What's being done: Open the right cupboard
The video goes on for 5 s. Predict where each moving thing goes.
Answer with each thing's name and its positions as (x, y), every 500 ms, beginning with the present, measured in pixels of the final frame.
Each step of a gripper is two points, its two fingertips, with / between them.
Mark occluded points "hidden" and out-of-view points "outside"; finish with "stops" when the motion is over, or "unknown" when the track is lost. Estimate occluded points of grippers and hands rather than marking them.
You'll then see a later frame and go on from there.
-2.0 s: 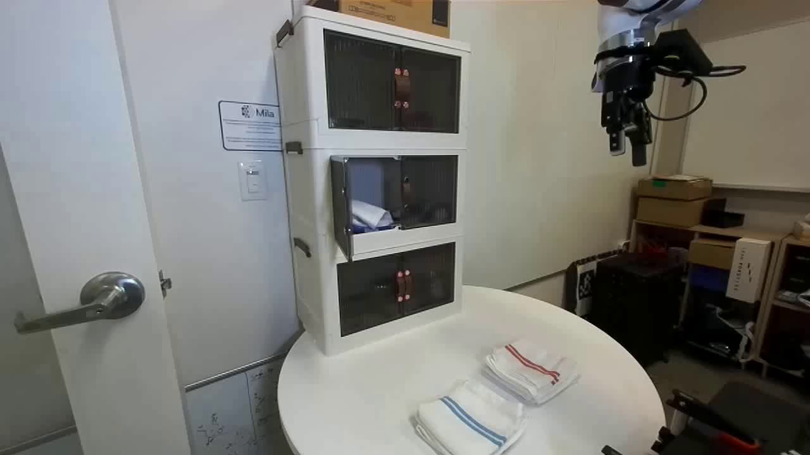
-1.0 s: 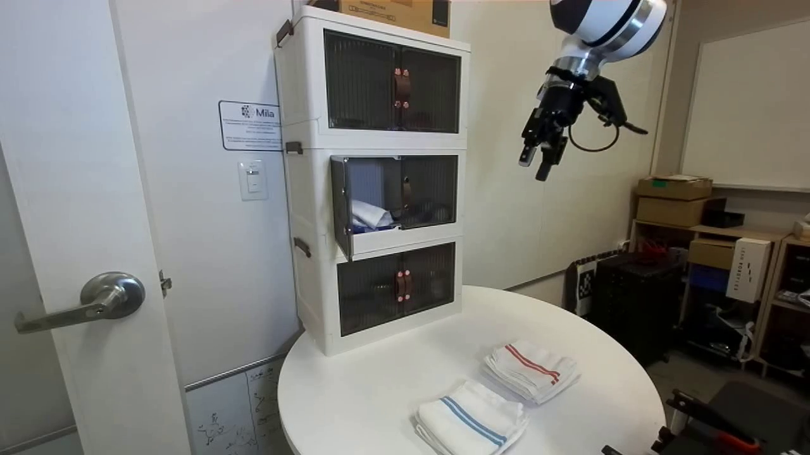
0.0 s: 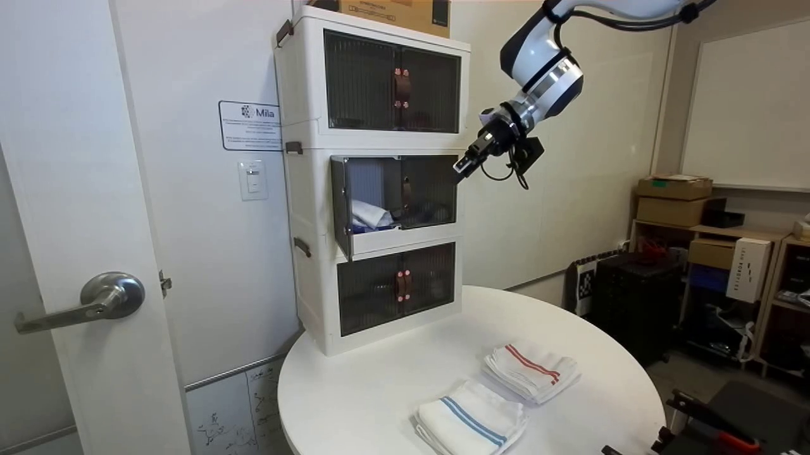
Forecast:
gripper: (452, 186)/(456, 174) (434, 185)/(435, 173) (423, 194)/(418, 185) (415, 195)/(406, 190) (411, 197)/(402, 192) (406, 195)/(397, 190) (405, 196)/(399, 190) (410, 200)/(408, 192) (412, 201)/(410, 192) (420, 199)/(416, 192) (435, 198)/(428, 187)

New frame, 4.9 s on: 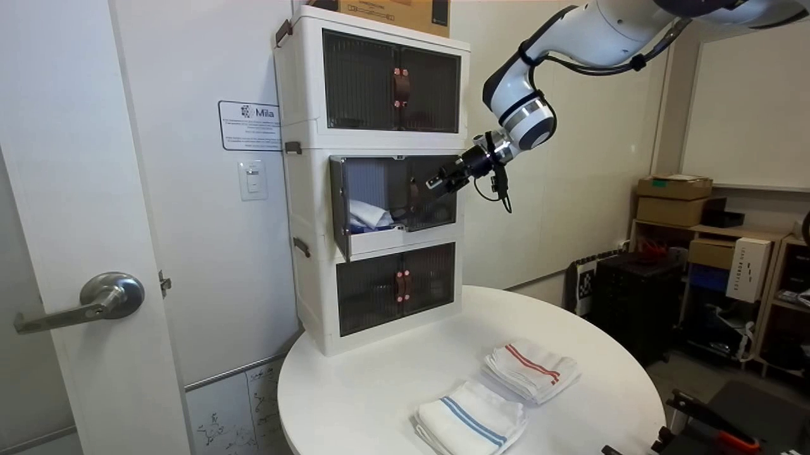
gripper: (435, 199)/(428, 190) (439, 176)/(430, 152) (451, 142)/(429, 124) (436, 145)/(409, 126) (428, 162)/(398, 150) (431, 158)/(399, 156) (442, 152)/(410, 152) (443, 157)/(411, 157) (441, 156)/(409, 155) (435, 156)/(402, 153) (436, 167)/(404, 163)

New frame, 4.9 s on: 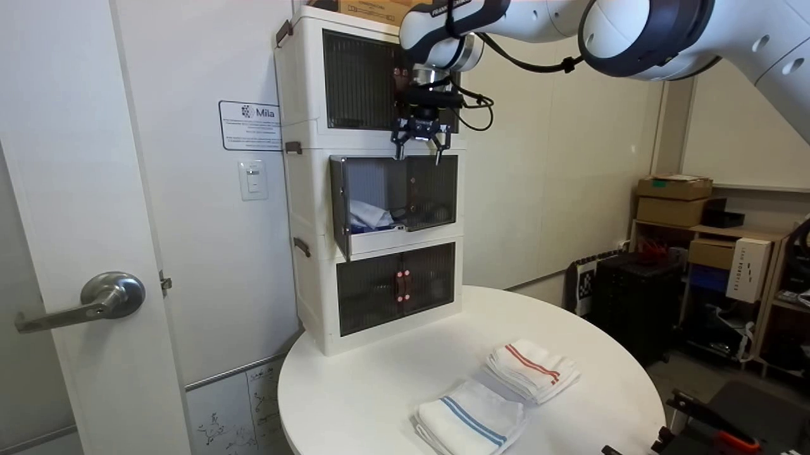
smoked translucent cupboard door with brown handle: (433, 192) (434, 192) (436, 192) (448, 194) (461, 195) (473, 194) (482, 193) stops
gripper: (436, 165)/(404, 161) (440, 174)/(407, 171) (452, 175)/(420, 172) (478, 175)/(447, 173) (487, 177)/(458, 176) (501, 173)/(481, 173) (530, 170)/(516, 171) (532, 161)/(521, 161) (535, 128)/(524, 114) (509, 103)/(494, 81) (443, 140)/(416, 125)

